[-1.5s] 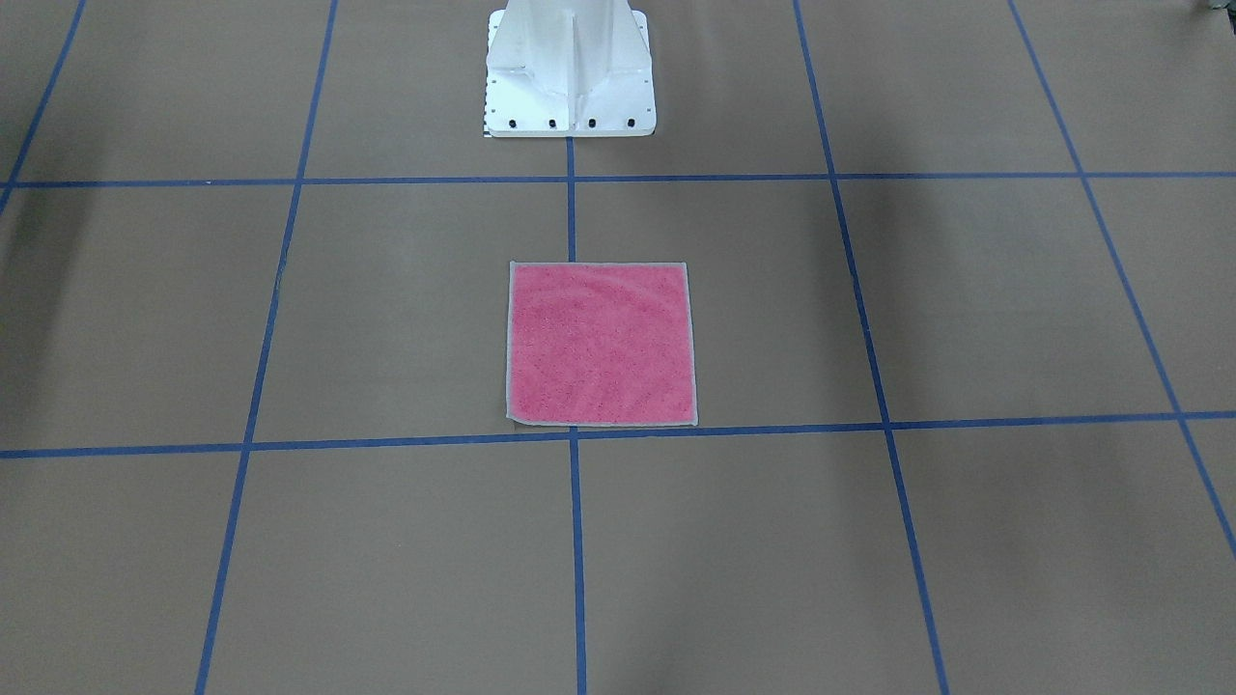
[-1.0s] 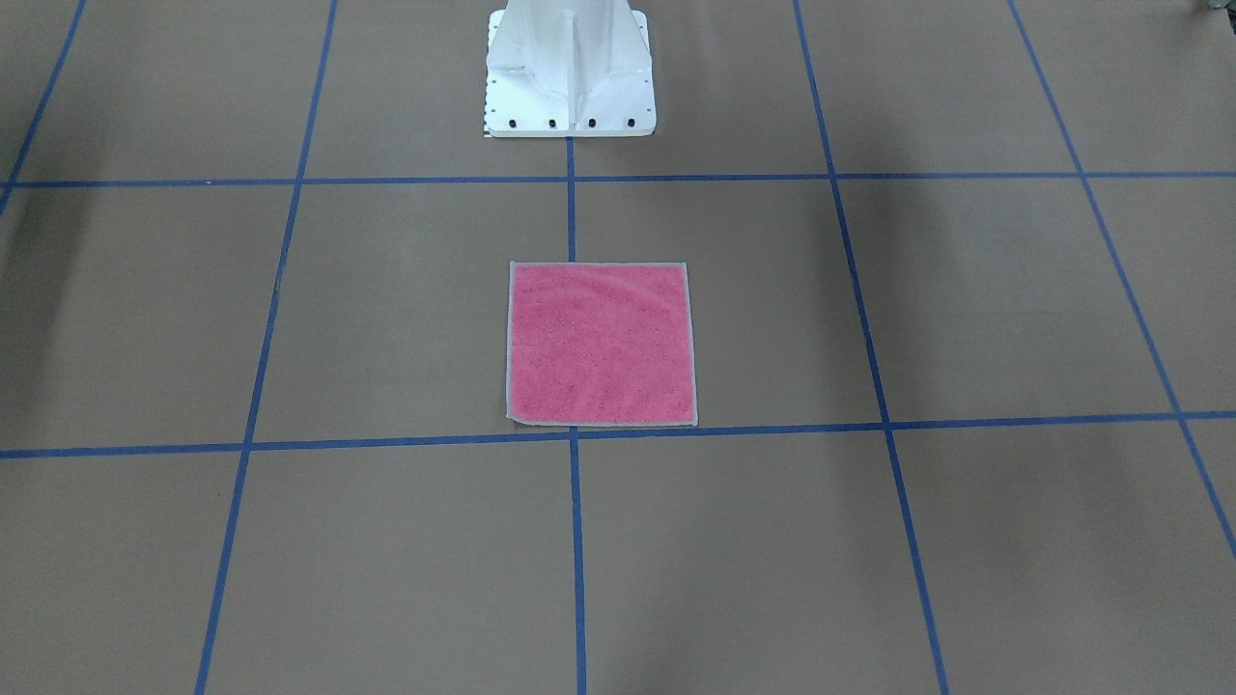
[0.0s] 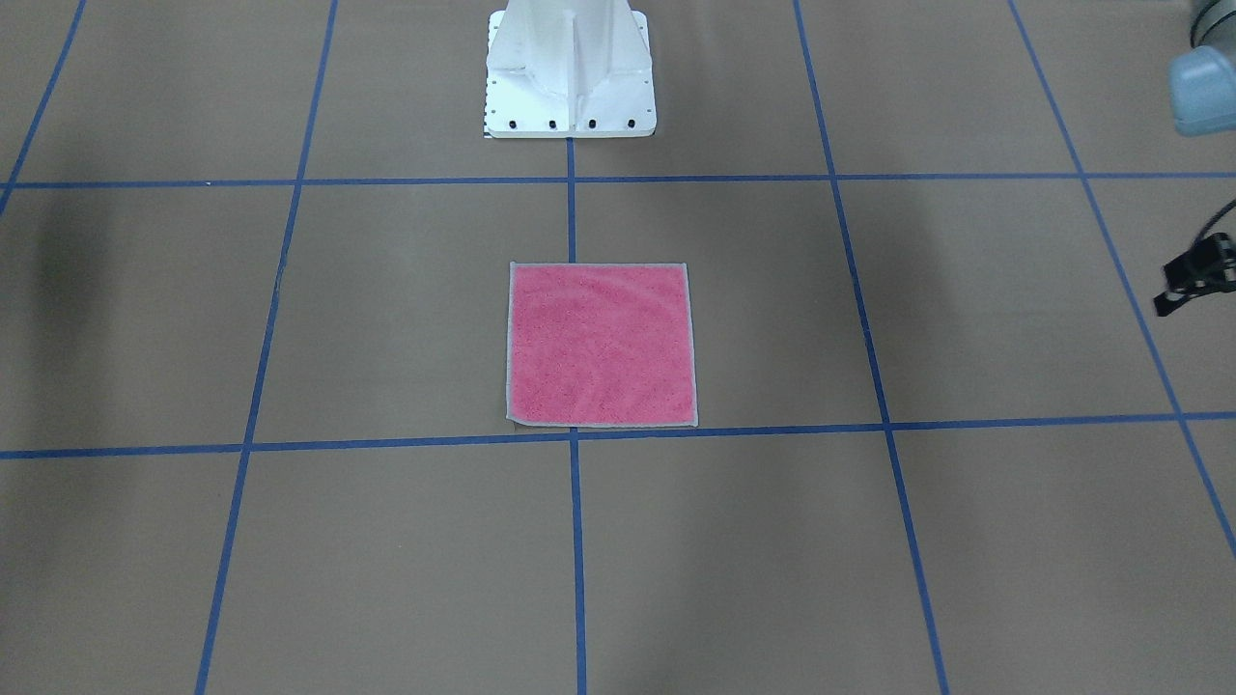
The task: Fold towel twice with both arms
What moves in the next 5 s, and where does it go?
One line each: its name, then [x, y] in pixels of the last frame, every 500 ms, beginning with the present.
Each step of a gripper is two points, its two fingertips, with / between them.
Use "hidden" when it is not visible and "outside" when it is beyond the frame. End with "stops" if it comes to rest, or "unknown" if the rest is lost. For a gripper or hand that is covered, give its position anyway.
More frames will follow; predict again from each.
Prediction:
robot's left gripper: outside/[1159, 310] [999, 336]/[923, 321] [815, 299]/[749, 296] [716, 272]/[657, 276] [704, 272]/[647, 278] [695, 272]/[640, 278] [689, 272]/[641, 277] [684, 273]/[644, 277] [677, 275]/[650, 278] [660, 274]/[659, 274] [647, 270]/[646, 271]
robot's right gripper: outside [37, 399]/outside [149, 382]/[68, 390] [257, 357]/[189, 364] [277, 349]/[210, 357] [279, 349]/[212, 356] [278, 350]/[212, 357] [277, 351]/[211, 358] [278, 351]/[211, 357] [277, 350]/[211, 356] [353, 326]/[291, 326]

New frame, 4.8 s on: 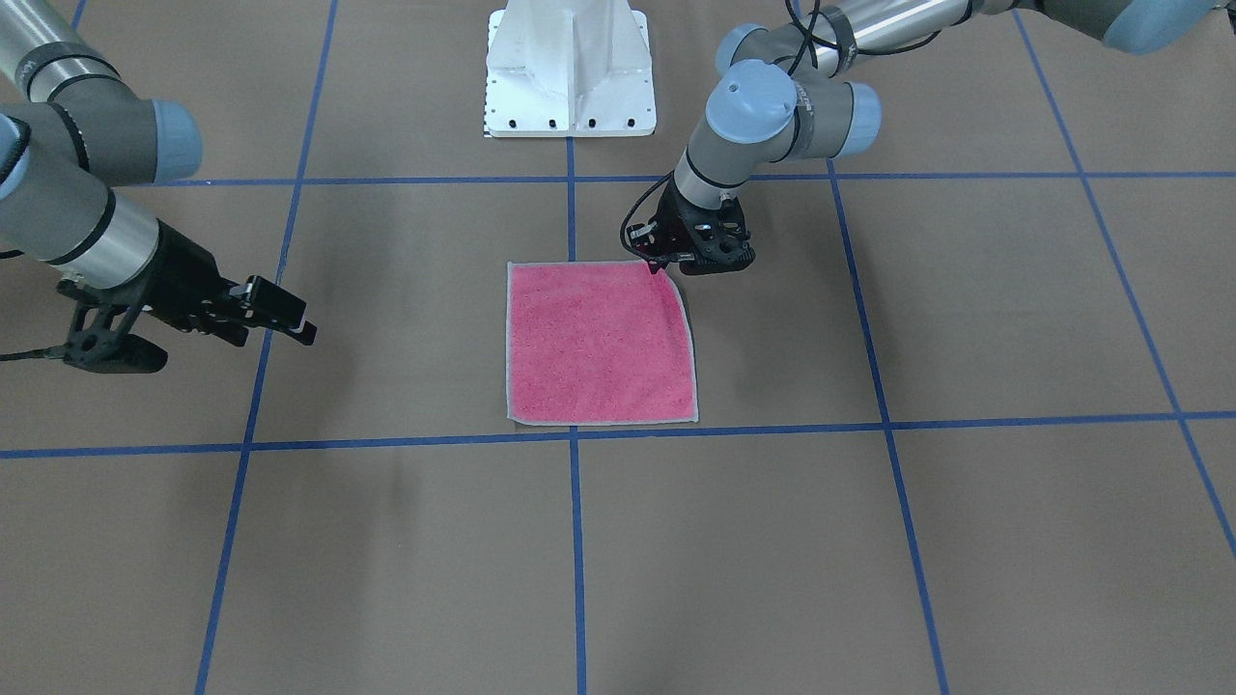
robot's right gripper: [306, 339]/[243, 341] [440, 310]/[379, 308] [514, 280]/[453, 281] [540, 266]/[483, 272] [547, 276]/[495, 284] [549, 275]/[498, 281] [550, 276]/[499, 281] [551, 277]/[501, 282] [552, 278]/[505, 281] [545, 280]/[522, 281] [535, 281]/[535, 281]

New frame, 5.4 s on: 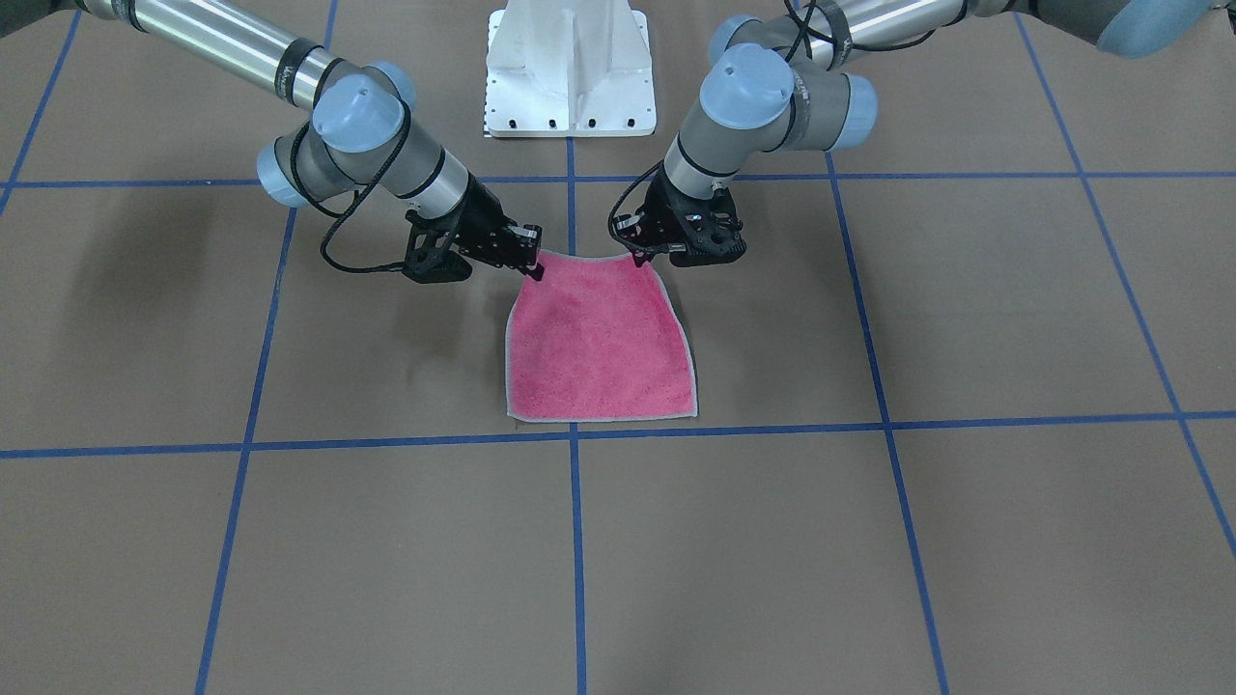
pink and grey towel: [599, 340] [599, 338] [599, 337] [599, 349] [599, 356] [599, 363] [599, 369] stops
robot's left gripper: [637, 264]/[636, 264] [636, 259]/[635, 259] [658, 277]/[657, 277] [656, 291]/[655, 292] [655, 302]/[653, 302] [654, 320]/[653, 320] [666, 340]/[665, 340] [672, 348]/[671, 348] [675, 350]/[673, 350] [674, 350]/[672, 350] [692, 341]/[649, 353]
robot's right gripper: [538, 276]/[537, 276] [539, 266]/[538, 266] [536, 274]/[535, 274] [532, 304]/[531, 304] [538, 338]/[537, 338] [534, 347]/[534, 347] [529, 353]/[528, 353] [529, 355]/[528, 355] [533, 361]/[532, 361] [539, 367]/[521, 364] [548, 369]/[499, 361]

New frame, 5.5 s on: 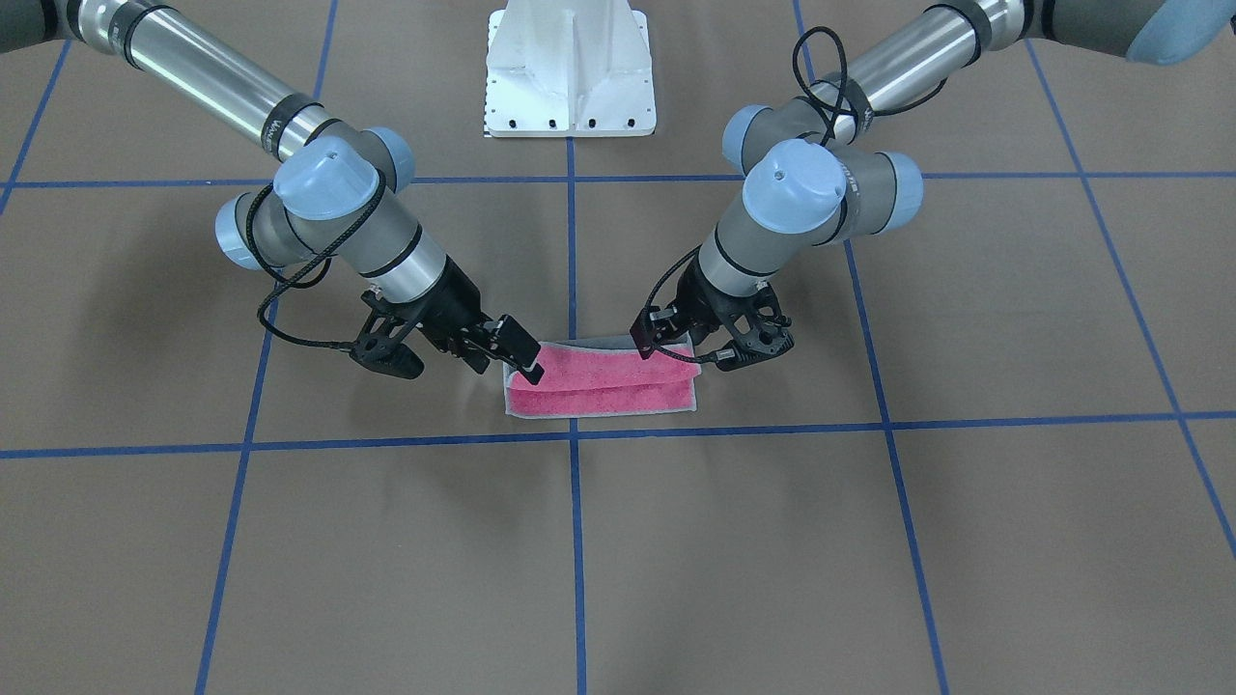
robot's left gripper: [689, 342]/[642, 354] [690, 348]/[634, 361] [674, 346]/[618, 360] [658, 351]/[600, 364] [643, 358]/[585, 372] [634, 368]/[575, 381] [615, 367]/[556, 382] [599, 370]/[538, 383] stops
robot's right gripper: [536, 380]/[486, 370] [501, 397]/[451, 384] [472, 404]/[423, 389] [453, 407]/[404, 390] [442, 405]/[394, 388] [433, 409]/[385, 392] [429, 410]/[382, 392] [419, 412]/[372, 393] stops

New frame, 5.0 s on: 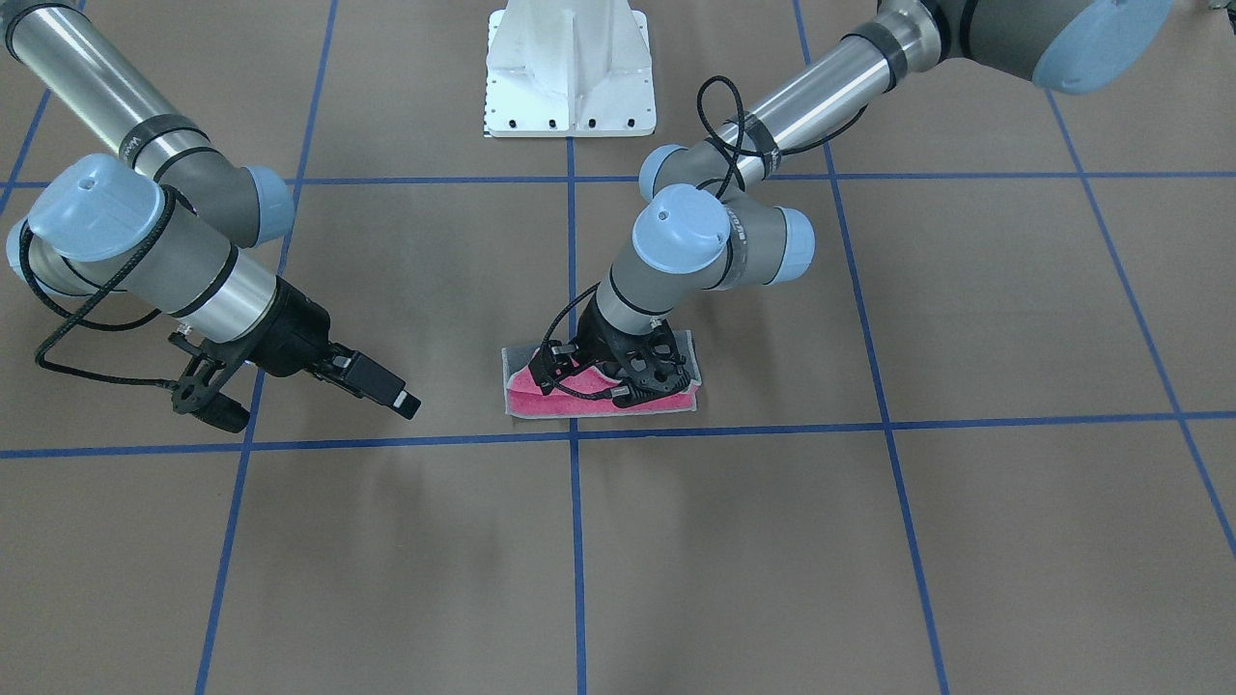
robot's left gripper: [602, 376]/[542, 390] [604, 380]/[545, 395] [604, 390]/[545, 404] [594, 404]/[533, 418] [591, 430]/[529, 445] [604, 458]/[539, 476] [657, 484]/[589, 507] [713, 483]/[646, 506] [720, 482]/[653, 505] [723, 482]/[657, 506] [730, 482]/[665, 505]
robot's right gripper: [411, 412]/[365, 393] [409, 412]/[363, 393] [397, 413]/[351, 393] [388, 414]/[343, 393] [380, 414]/[336, 393] [392, 407]/[347, 387] [455, 384]/[406, 365] [517, 372]/[464, 356] [531, 368]/[477, 354] [535, 368]/[487, 355] [523, 365]/[509, 361]

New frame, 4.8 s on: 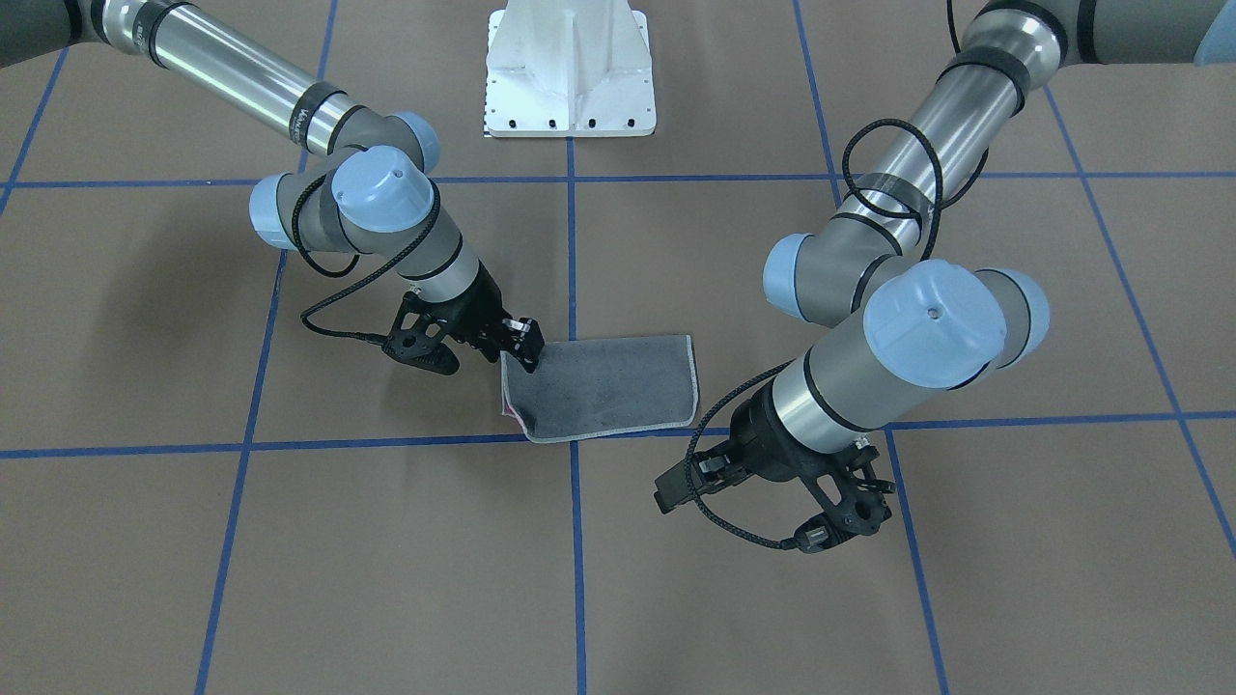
pink and grey towel: [601, 386] [580, 388] [560, 386] [566, 330] [574, 291] [585, 276] stops
robot's left gripper: [728, 481]/[663, 505] [731, 482]/[666, 505] [730, 482]/[665, 505] [733, 484]/[668, 507] [739, 486]/[674, 508] [740, 486]/[675, 508] [747, 476]/[684, 499] [727, 383]/[670, 409] [660, 256]/[608, 278] [649, 201]/[600, 220] [641, 186]/[594, 203]
robot's right gripper: [529, 367]/[500, 360] [508, 365]/[507, 365] [456, 361]/[455, 361] [497, 276]/[496, 276] [581, 197]/[580, 197] [612, 196]/[593, 194] [617, 220]/[560, 212] [472, 276]/[415, 264] [326, 338]/[272, 328] [296, 364]/[241, 354] [298, 367]/[242, 358]

